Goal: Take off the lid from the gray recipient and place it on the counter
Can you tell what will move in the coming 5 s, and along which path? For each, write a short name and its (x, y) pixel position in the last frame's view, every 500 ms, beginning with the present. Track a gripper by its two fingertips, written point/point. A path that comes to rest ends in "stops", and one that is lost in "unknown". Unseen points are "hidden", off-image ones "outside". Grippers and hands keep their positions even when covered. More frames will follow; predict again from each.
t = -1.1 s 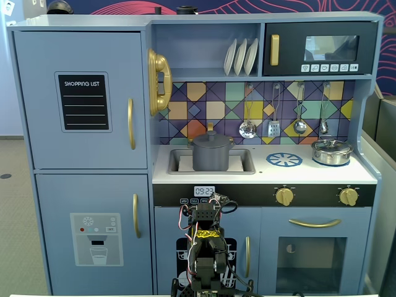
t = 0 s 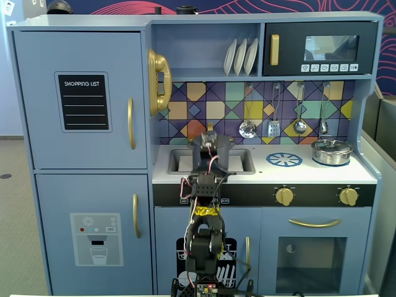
gray pot lid: (211, 140) (211, 140) (211, 140) (211, 140) (211, 138) (223, 136) (254, 141) (279, 147) (280, 163) (279, 166) (279, 168)
black robot gripper: (204, 155)/(212, 155) (203, 141)/(218, 141) (205, 136)/(220, 136) (207, 134)/(217, 134) (207, 131)/(214, 131) (220, 130)/(226, 131) (251, 135)/(257, 137) (276, 142)/(281, 145) (277, 158)/(283, 161) (276, 160)/(286, 163) (275, 161)/(288, 165)

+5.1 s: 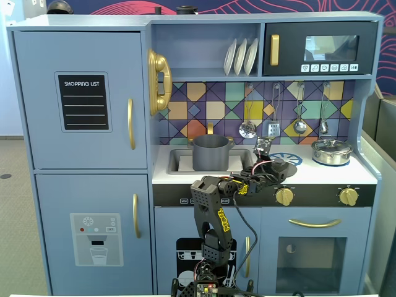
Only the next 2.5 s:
black robot gripper: (275, 161)/(289, 166) (250, 163)/(261, 167) (225, 165)/(233, 168) (207, 183)/(212, 185) (203, 213)/(207, 213) (205, 221)/(209, 221)

